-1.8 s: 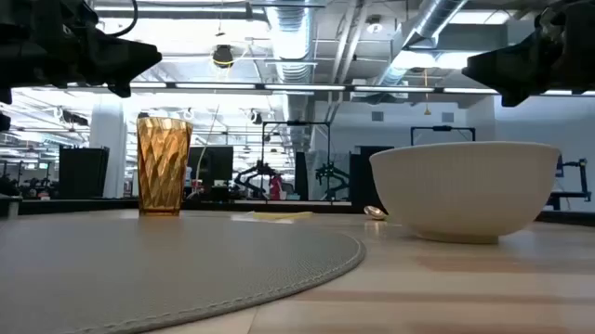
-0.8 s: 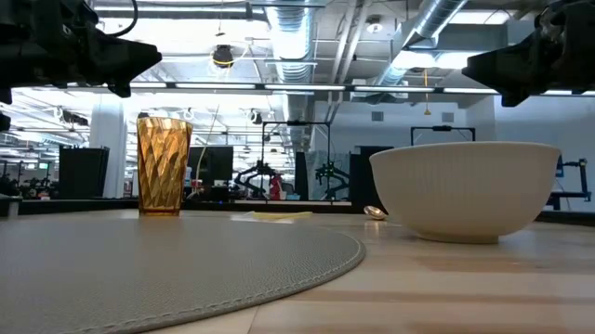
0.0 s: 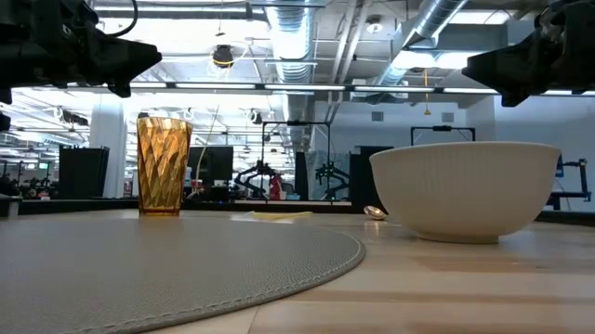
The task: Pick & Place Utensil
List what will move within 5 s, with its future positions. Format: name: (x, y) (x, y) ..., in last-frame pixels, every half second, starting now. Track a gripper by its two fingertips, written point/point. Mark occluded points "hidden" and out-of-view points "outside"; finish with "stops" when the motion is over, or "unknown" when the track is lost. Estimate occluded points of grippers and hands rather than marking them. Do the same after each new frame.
robot's left gripper: (160, 56)/(156, 51) (160, 56)/(156, 51) (160, 56)/(156, 51) (160, 56)/(156, 51) (160, 56)/(156, 51) (160, 56)/(156, 51) (160, 56)/(156, 51) (160, 54)/(156, 49) (158, 45)/(154, 40) (152, 11)/(147, 3) (197, 24)/(191, 15)

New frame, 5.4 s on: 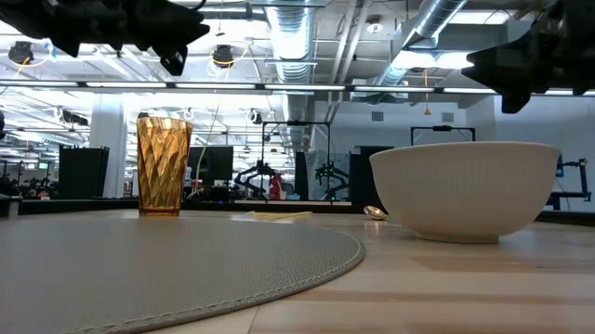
white ribbed bowl: (466, 191) (466, 191) (466, 191) (466, 191) (466, 191) (466, 191) (465, 190) (460, 187) (445, 191) (443, 191) (416, 186)
robot's left gripper: (207, 27)/(202, 18) (208, 27)/(203, 20) (212, 32)/(208, 27) (213, 29)/(210, 23) (211, 38)/(207, 31) stops
robot's right gripper: (464, 60)/(460, 70) (459, 61)/(460, 71) (468, 28)/(465, 40) outside (380, 25)/(379, 40) (381, 95)/(385, 107) (392, 144)/(396, 154) (407, 173)/(411, 182) (403, 166)/(407, 174) (420, 166)/(420, 170) (423, 149)/(422, 151)

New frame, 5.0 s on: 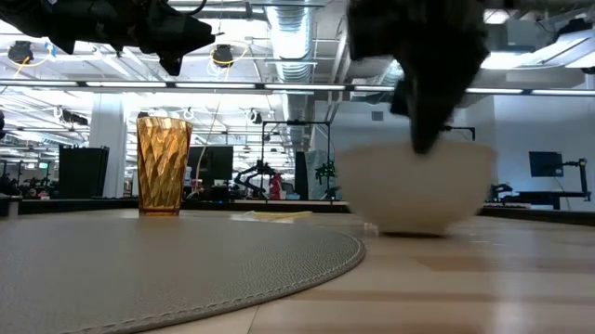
white ribbed bowl: (416, 186) (261, 104) (151, 81) (117, 114) (113, 170) stops
robot's left gripper: (213, 37)/(210, 30) (213, 34)/(209, 27) (208, 24)/(205, 17) (208, 26)/(204, 19) (207, 27)/(204, 19) (207, 27)/(204, 20) stops
robot's right gripper: (423, 149)/(422, 151) (288, 8)/(288, 9) (230, 53)/(229, 53) (205, 95)/(202, 95) (202, 91)/(187, 93) outside outside (390, 114)/(391, 114) (388, 178)/(393, 177) (385, 215)/(392, 213) (390, 228)/(394, 227)

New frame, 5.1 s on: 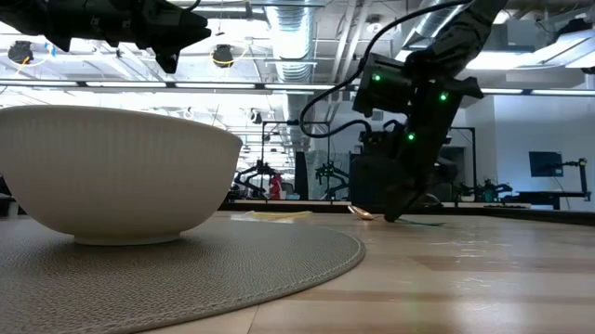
gold spoon with green handle: (396, 218) (360, 125) (282, 60) (246, 82) (226, 123) (201, 164) stops
robot's right gripper: (390, 225)/(391, 225) (353, 117)/(353, 117) (273, 54)/(273, 55) (258, 100)/(259, 102) (237, 104)/(240, 112) (232, 95)/(235, 104) (306, 35)/(307, 42) (408, 14)/(406, 20) (509, 93)/(510, 99) outside outside

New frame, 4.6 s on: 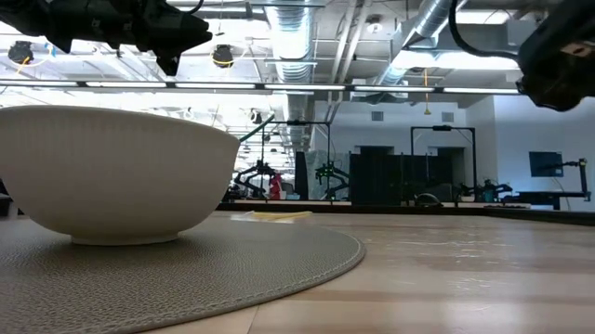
silver fork with red handle: hidden hidden hidden hidden (576, 206) (487, 130) (370, 52) (324, 48) (277, 44) (258, 41) (255, 30)
robot's left gripper: (210, 34)/(207, 27) (210, 33)/(207, 26) (210, 33)/(207, 25) (210, 34)/(207, 26) (210, 33)/(207, 25) (211, 30)/(208, 23) (211, 25)/(208, 17) (231, 36)/(228, 28) (254, 35)/(253, 27) (253, 45)/(254, 39) (253, 46)/(254, 39)
robot's right gripper: outside outside outside outside outside (469, 126)/(470, 126) (356, 52)/(357, 52) (271, 4)/(271, 4) (255, 16)/(256, 17) (255, 32)/(256, 33) (254, 19)/(254, 19)

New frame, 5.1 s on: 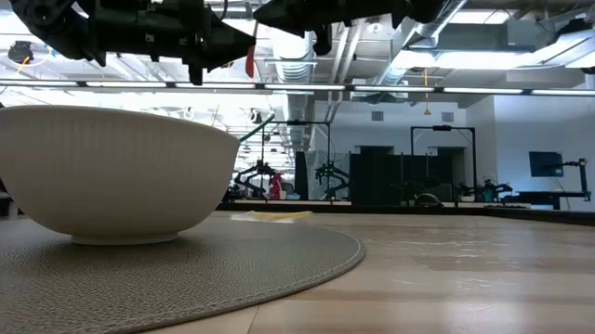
silver fork with red handle: (255, 28) (255, 27) (255, 26) (255, 26) (239, 35) hidden hidden hidden (27, 105) (59, 92) (39, 118)
robot's left gripper: (253, 46)/(254, 40) (253, 44)/(253, 42) (253, 43)/(253, 42) (254, 42)/(254, 42) (242, 35)/(242, 35) outside outside outside outside (28, 52)/(30, 50) outside
robot's right gripper: (253, 16)/(254, 17) (252, 14)/(253, 14) (252, 13)/(253, 14) (250, 15)/(252, 19) (260, 22)/(266, 30) (292, 38)/(298, 45) (299, 54)/(305, 59) stops

